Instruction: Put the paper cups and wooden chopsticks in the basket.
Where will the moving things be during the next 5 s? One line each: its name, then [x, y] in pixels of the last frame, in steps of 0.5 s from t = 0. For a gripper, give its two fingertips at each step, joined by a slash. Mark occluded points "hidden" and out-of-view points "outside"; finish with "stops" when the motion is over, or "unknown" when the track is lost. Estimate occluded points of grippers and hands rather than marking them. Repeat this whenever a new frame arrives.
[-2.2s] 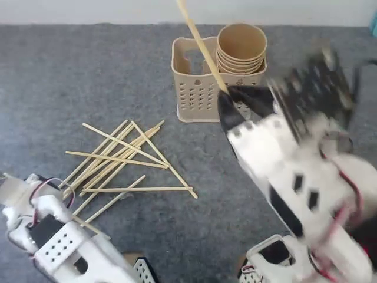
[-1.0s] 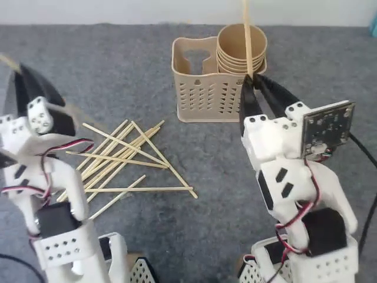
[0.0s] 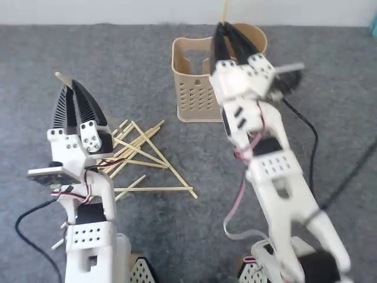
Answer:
wooden chopstick: [224, 6] [205, 12] [198, 28] [190, 44] [183, 60] [185, 65] [187, 71] stops
wooden chopstick: [88, 102] [90, 104] [90, 99] [90, 93] [90, 87] hidden hidden hidden hidden [212, 58] [212, 58]
left gripper: [67, 85]/[73, 80] [68, 86]/[75, 81] [68, 77]/[75, 73] [68, 68]/[75, 64] [68, 60]/[75, 56] [123, 35]/[130, 33] [177, 10]/[185, 9] [186, 0]/[200, 0] [164, 0]/[189, 0] [138, 23]/[168, 21] [106, 80]/[134, 74]
right gripper: [219, 23]/[226, 22] [202, 11]/[208, 10] [222, 46]/[227, 45] [242, 81]/[246, 80] [262, 116]/[265, 114] [259, 123]/[262, 122] [257, 131]/[260, 130] [256, 134]/[259, 133] stops

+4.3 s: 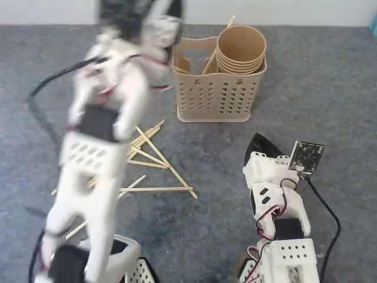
wooden chopstick: [117, 159] [117, 159] [117, 159] [117, 159] [117, 159] [117, 159] [111, 171] [111, 176] [109, 180] [105, 186] hidden
wooden chopstick: [137, 189] [137, 189] [137, 189] [137, 189] [137, 189] [137, 189] [137, 198] [137, 200] [128, 215] [115, 241] [114, 242]
left gripper: [150, 0]/[181, 0] [119, 57]/[148, 53] [87, 114]/[114, 105] [60, 162]/[84, 150] [58, 164]/[79, 152] [61, 161]/[75, 148] [66, 156]/[72, 150] [68, 155]/[72, 151] [70, 155]/[74, 152] [73, 156]/[77, 152] outside
right gripper: [256, 134]/[259, 133] [256, 135]/[259, 133] [256, 135]/[259, 134] [256, 135]/[259, 134] [256, 135]/[259, 134] [256, 135]/[259, 134] [255, 137]/[258, 136] [254, 137]/[257, 136] [254, 137]/[257, 136] [254, 137]/[257, 136] [236, 152]/[239, 151]

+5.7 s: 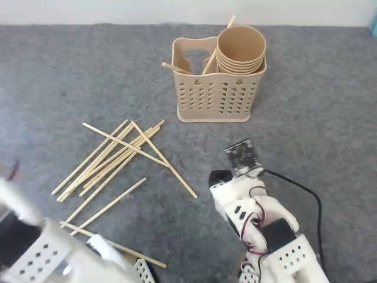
wooden chopstick: [113, 244] [113, 244] [113, 244] [113, 244] [113, 244] [110, 246] [106, 253] [108, 249] [116, 232] [145, 196] [174, 134]
wooden chopstick: [99, 213] [99, 213] [99, 213] [99, 213] [99, 213] [99, 213] [99, 213] [99, 211] [98, 206] [98, 184] [99, 185]
right gripper: [211, 173]/[214, 171] [182, 202]/[184, 197] [153, 231]/[154, 224] [138, 253]/[139, 243] [144, 264]/[145, 251] [149, 265]/[151, 256] [150, 260]/[151, 256] [152, 256]/[154, 251] [160, 248]/[162, 243] [177, 215]/[181, 210] [211, 173]/[217, 168]

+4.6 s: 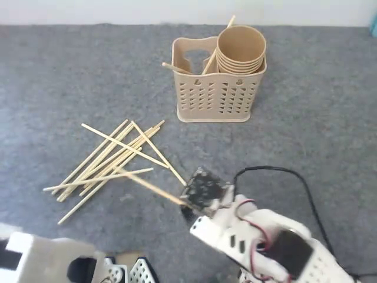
wooden chopstick: hidden hidden [1, 177] [1, 177] [1, 178] [1, 177] [1, 166] [3, 169] [5, 147] [5, 99] [17, 51]
wooden chopstick: [152, 187] [180, 121] [207, 80] [211, 159] [213, 223] [213, 223] [213, 223] [213, 223] [216, 220] [222, 215] [228, 205]
wooden chopstick: [98, 179] [100, 187] stops
left gripper: outside outside outside outside outside outside outside [0, 139]/[0, 133] [0, 119]/[0, 113] [0, 85]/[0, 80] [0, 46]/[0, 41]
right gripper: [181, 207]/[186, 202] [219, 165]/[224, 160] [235, 105]/[242, 100] [231, 119]/[240, 115] [224, 140]/[235, 135] [204, 179]/[219, 173] [205, 189]/[219, 184] [206, 182]/[216, 179] [210, 172]/[216, 171] [214, 164]/[220, 163] [222, 152]/[228, 151]

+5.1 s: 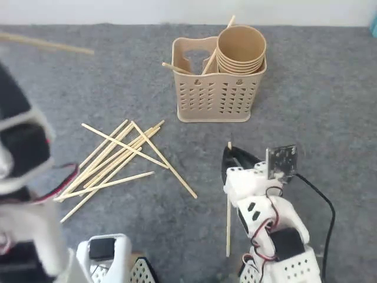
wooden chopstick: [29, 41] [130, 22] [168, 25] [177, 52] [184, 73] stops
wooden chopstick: [229, 199] [232, 189] [232, 189] [232, 189] [232, 184] [235, 156] [239, 122] [227, 52] hidden [190, 52] [186, 64]
left gripper: [0, 32]/[0, 28] [80, 0]/[88, 0] [141, 0]/[149, 0] [105, 5]/[136, 0] [76, 31]/[121, 21] [76, 128]/[110, 112] [86, 136]/[118, 123] [88, 137]/[119, 123] [87, 136]/[119, 123] [87, 135]/[118, 123] [84, 137]/[115, 124]
right gripper: [226, 147]/[233, 146] [236, 137]/[242, 137] [236, 136]/[242, 136] [236, 136]/[242, 137] [237, 132]/[243, 133] [242, 113]/[249, 112] [239, 94]/[249, 93] [220, 35]/[232, 34] [207, 0]/[219, 0] [203, 0]/[223, 0] [219, 30]/[237, 29]

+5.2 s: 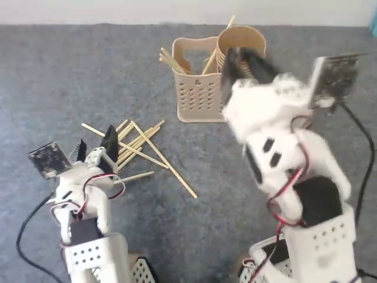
wooden chopstick: [125, 146] [125, 146] [125, 146] [125, 146] [125, 146] [115, 156] [111, 159] [105, 157] stops
wooden chopstick: [164, 159] [164, 159] [164, 159] [164, 159] [164, 159] [164, 159] [164, 159] [162, 161] [158, 158] [157, 127] [159, 93]
left gripper: [82, 139]/[112, 124] [60, 136]/[86, 122] [60, 135]/[81, 121] [75, 131]/[93, 117] [81, 129]/[98, 118] [82, 128]/[87, 124] [81, 133]/[86, 129] [72, 132]/[77, 128] [72, 133]/[77, 128] [74, 131]/[79, 127] [75, 130]/[80, 125]
right gripper: [231, 50]/[244, 48] [184, 137]/[197, 130] [163, 170]/[176, 162] [161, 168]/[176, 161] [161, 168]/[176, 161] [164, 164]/[176, 158] [156, 162]/[167, 154] [143, 146]/[152, 141] [140, 135]/[146, 132] [136, 97]/[143, 93] [136, 57]/[145, 52]

